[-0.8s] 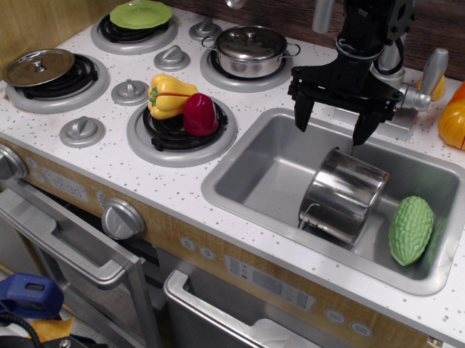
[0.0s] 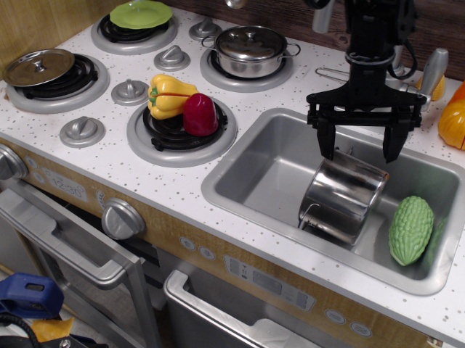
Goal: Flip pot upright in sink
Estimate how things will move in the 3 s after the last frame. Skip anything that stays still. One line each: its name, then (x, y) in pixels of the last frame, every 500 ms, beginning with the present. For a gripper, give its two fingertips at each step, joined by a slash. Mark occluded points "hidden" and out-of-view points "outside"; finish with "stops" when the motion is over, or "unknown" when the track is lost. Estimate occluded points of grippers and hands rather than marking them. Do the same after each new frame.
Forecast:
steel pot without lid: (344, 196) (347, 198) (351, 201) (364, 209) (373, 212) (358, 199) (343, 186)
black robot gripper: (328, 159)/(389, 162) (325, 167)/(384, 164) (321, 174)/(379, 166) (342, 194)/(400, 181) (360, 197)/(412, 188) (355, 187)/(394, 181) (349, 176)/(377, 173)

